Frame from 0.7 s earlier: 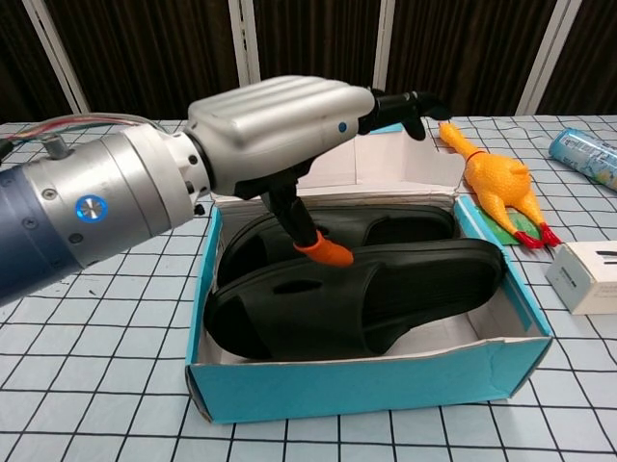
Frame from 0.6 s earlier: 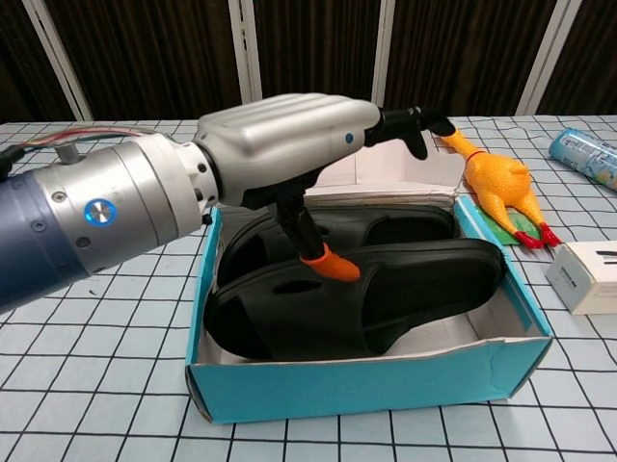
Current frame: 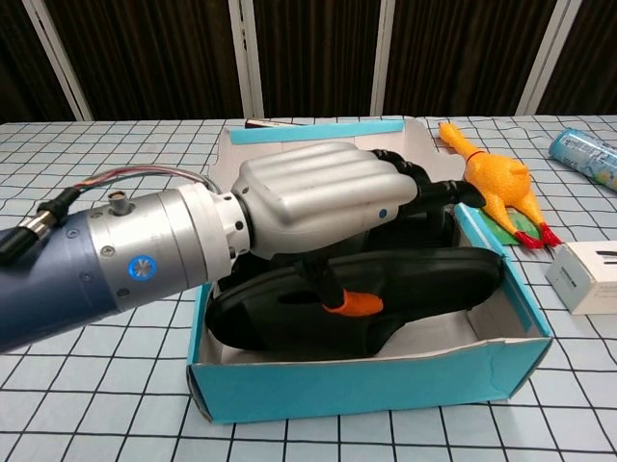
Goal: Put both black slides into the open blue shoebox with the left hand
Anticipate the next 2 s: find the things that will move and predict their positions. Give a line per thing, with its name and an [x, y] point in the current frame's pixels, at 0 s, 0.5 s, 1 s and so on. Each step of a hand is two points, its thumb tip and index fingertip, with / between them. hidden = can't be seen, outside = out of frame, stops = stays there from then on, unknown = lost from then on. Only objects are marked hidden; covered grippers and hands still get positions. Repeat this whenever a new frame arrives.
black slide sandal: [353, 301] [345, 310] [330, 294] stops
black slide sandal: [337, 245] [337, 248] [329, 234] stops
open blue shoebox: [362, 277] [358, 276] [338, 260] stops
silver robot hand with orange thumb tip: [381, 305]/[483, 203] [380, 330]/[481, 240] [352, 310]/[458, 208] [231, 218]/[339, 88] outside

